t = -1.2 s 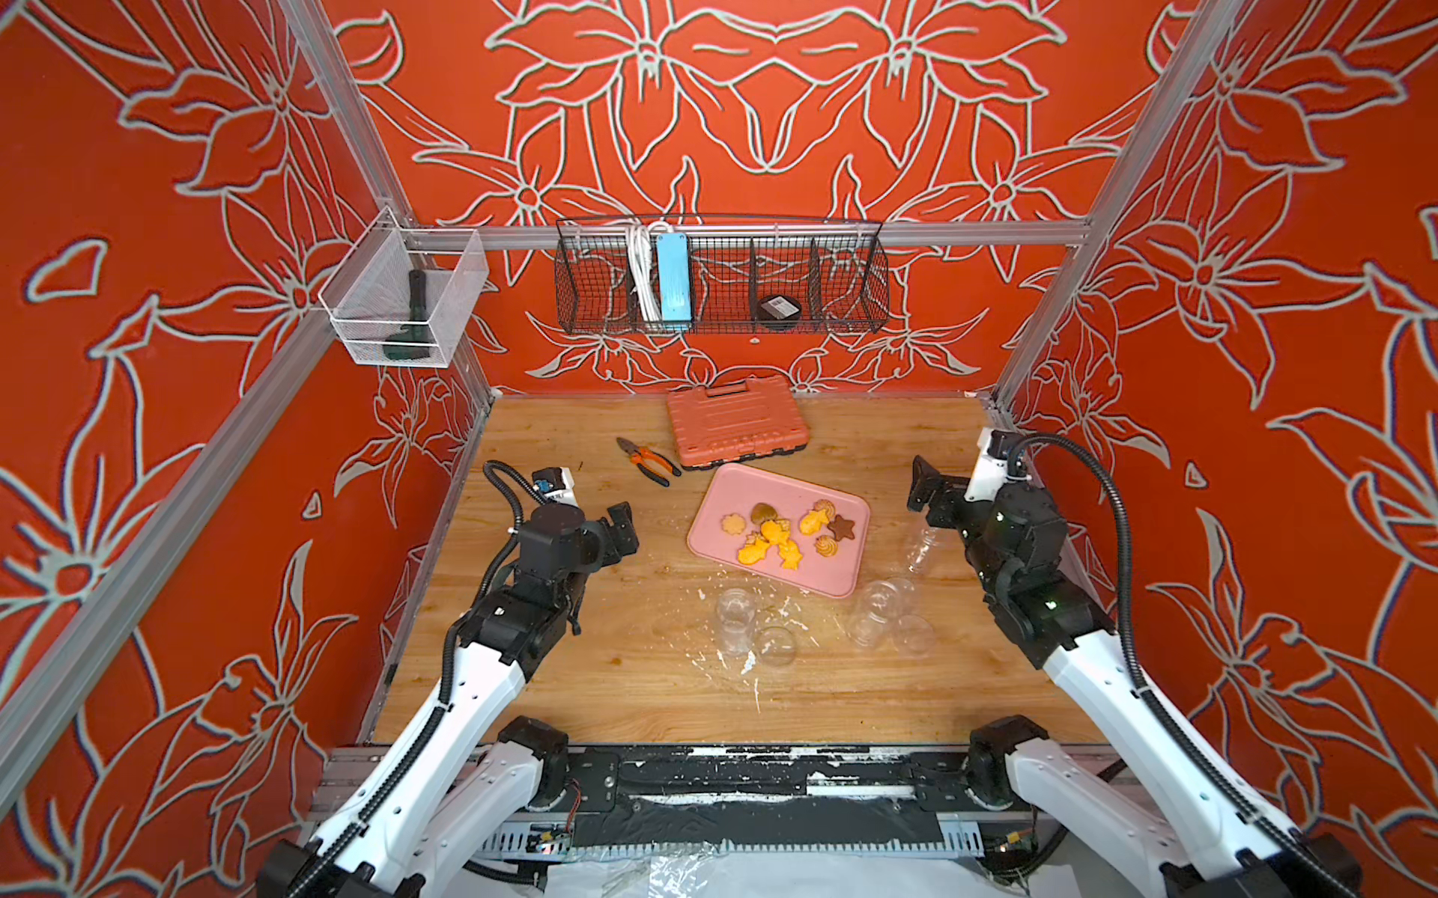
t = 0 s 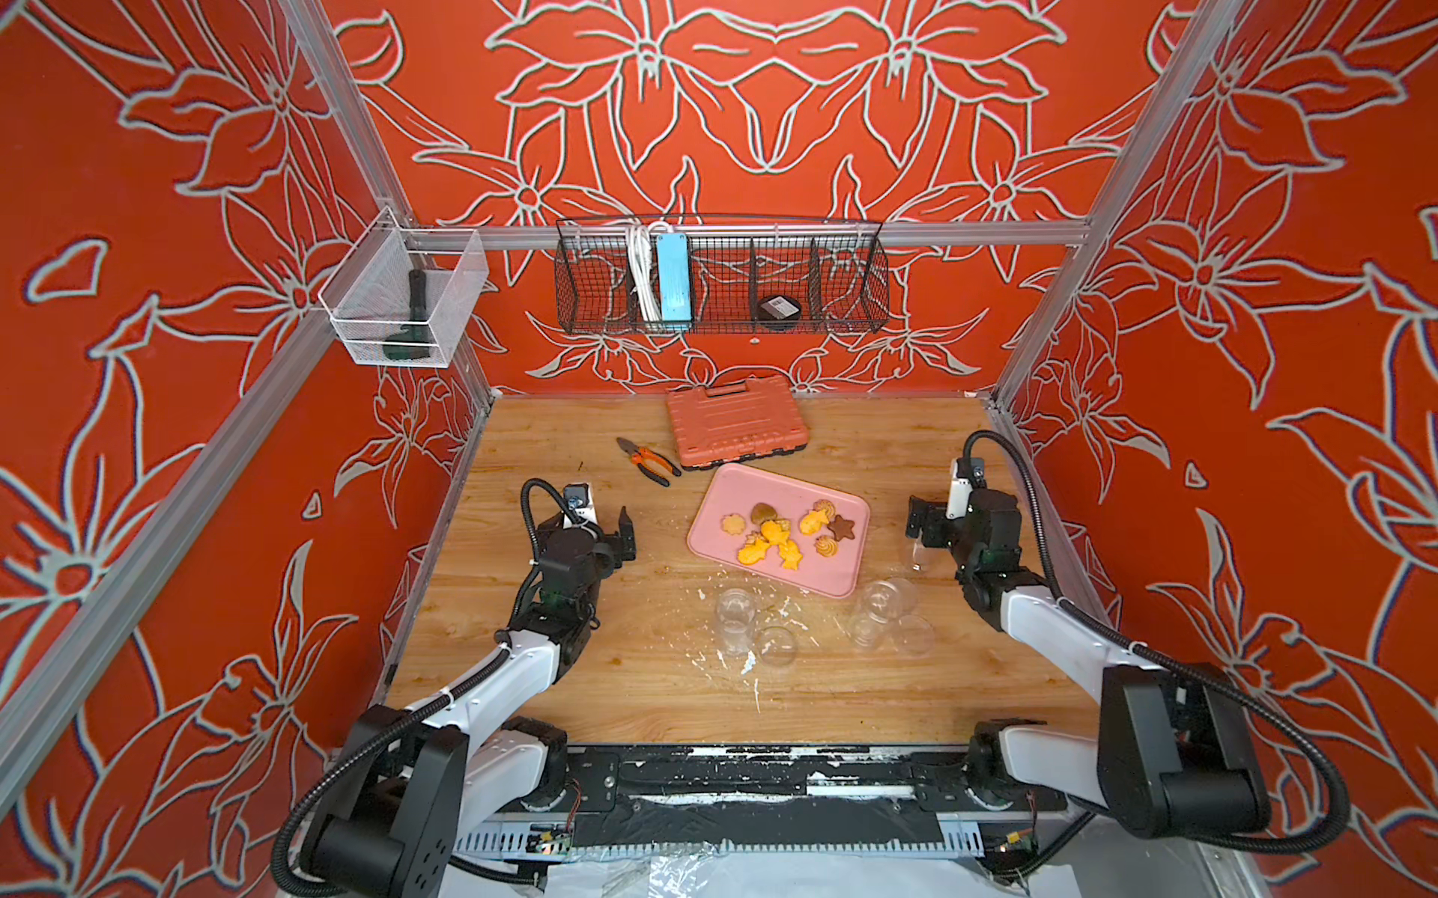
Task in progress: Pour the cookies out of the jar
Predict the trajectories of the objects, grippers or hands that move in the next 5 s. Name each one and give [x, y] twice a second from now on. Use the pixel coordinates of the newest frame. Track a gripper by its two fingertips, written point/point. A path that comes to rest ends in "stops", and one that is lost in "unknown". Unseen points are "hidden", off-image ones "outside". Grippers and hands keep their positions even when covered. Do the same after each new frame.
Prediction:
clear plastic jar: [923, 550] [932, 550] [946, 555] [959, 559] [961, 560] [952, 556] [913, 538] [887, 525] stops
right gripper: [912, 498]/[908, 528] [910, 507]/[908, 539] [935, 510]/[926, 540] [959, 512]/[944, 541] [961, 507]/[945, 539] [958, 509]/[942, 541] [918, 493]/[905, 523] [884, 479]/[875, 508] [895, 481]/[887, 511] [923, 490]/[913, 521] [926, 500]/[918, 531]

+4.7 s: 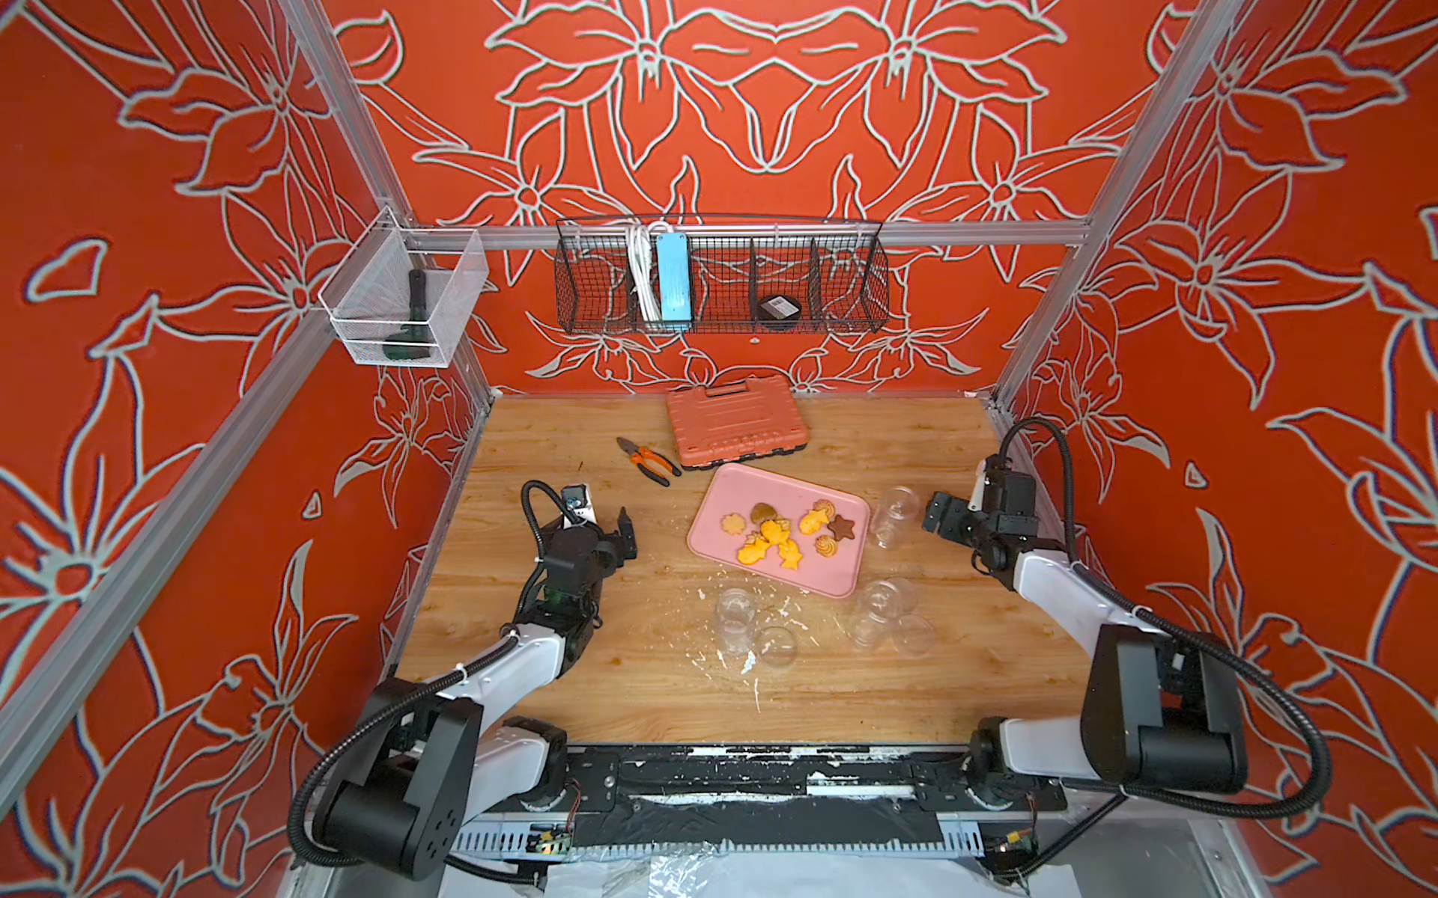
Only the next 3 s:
right gripper: [935, 494]/[923, 525] [921, 505]/[915, 534] [914, 507]/[910, 537] [908, 521]/[908, 552] stops

